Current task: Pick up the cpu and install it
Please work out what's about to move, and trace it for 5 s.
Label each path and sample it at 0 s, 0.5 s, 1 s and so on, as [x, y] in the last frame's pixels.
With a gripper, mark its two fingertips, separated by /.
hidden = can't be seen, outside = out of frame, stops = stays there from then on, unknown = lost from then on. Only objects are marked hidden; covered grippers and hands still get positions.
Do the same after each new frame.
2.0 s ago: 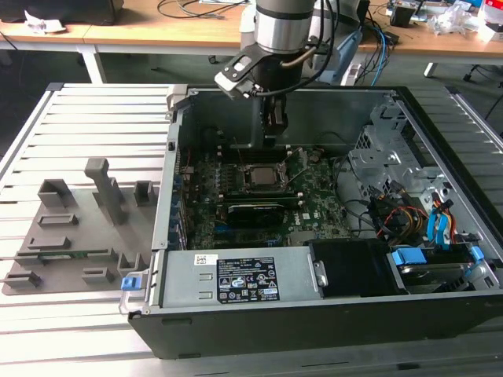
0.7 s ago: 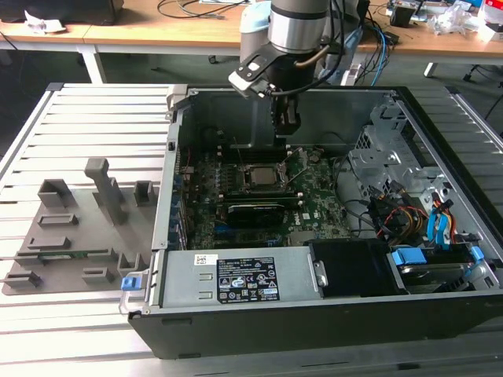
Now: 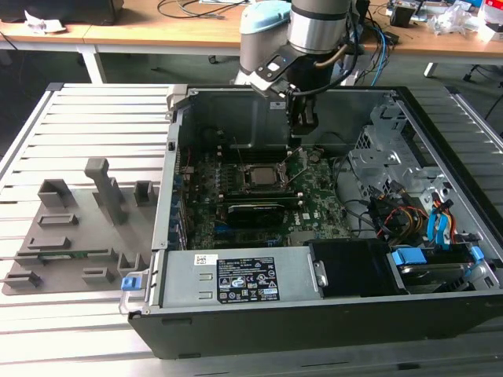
gripper: [292, 150]/[292, 149] [301, 149]/[301, 149] [310, 149]/[310, 149] [318, 149]/[318, 149] [319, 150]/[319, 150] [317, 155]/[317, 155] [317, 158]/[316, 158] [316, 162]/[316, 161] [314, 165]/[314, 165] [305, 166]/[305, 166] [298, 166]/[298, 166]

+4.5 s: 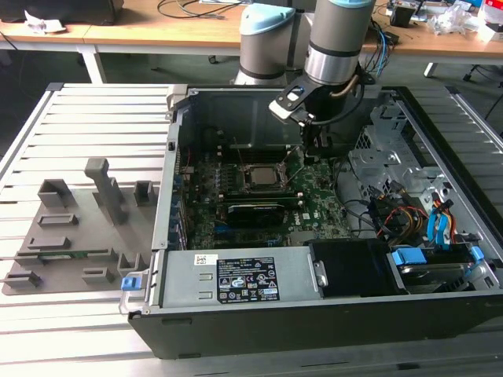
metal CPU socket cover frame: [293, 164] [289, 163] [286, 163] [282, 162] [278, 162] [273, 165] [268, 168] [265, 173] stops
gripper: [305, 166]/[305, 166] [298, 166]/[298, 166] [292, 167]/[292, 166] [287, 167]/[287, 166] [280, 167]/[280, 167] [274, 167]/[274, 167] [262, 170]/[262, 170] [256, 175]/[256, 175] [254, 177]/[254, 177] [254, 178]/[254, 178] [258, 176]/[258, 176]

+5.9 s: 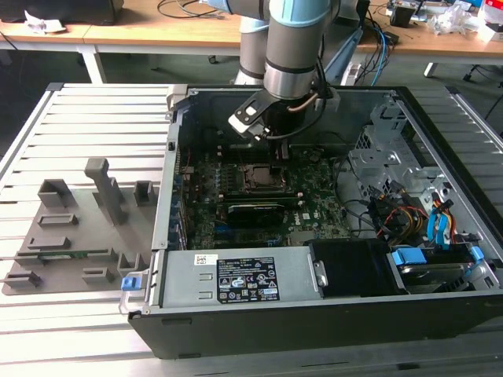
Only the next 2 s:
gripper: [273, 176]/[272, 176] [275, 169]/[275, 169] [276, 163]/[276, 163] [277, 167]/[277, 167] [278, 160]/[278, 160]

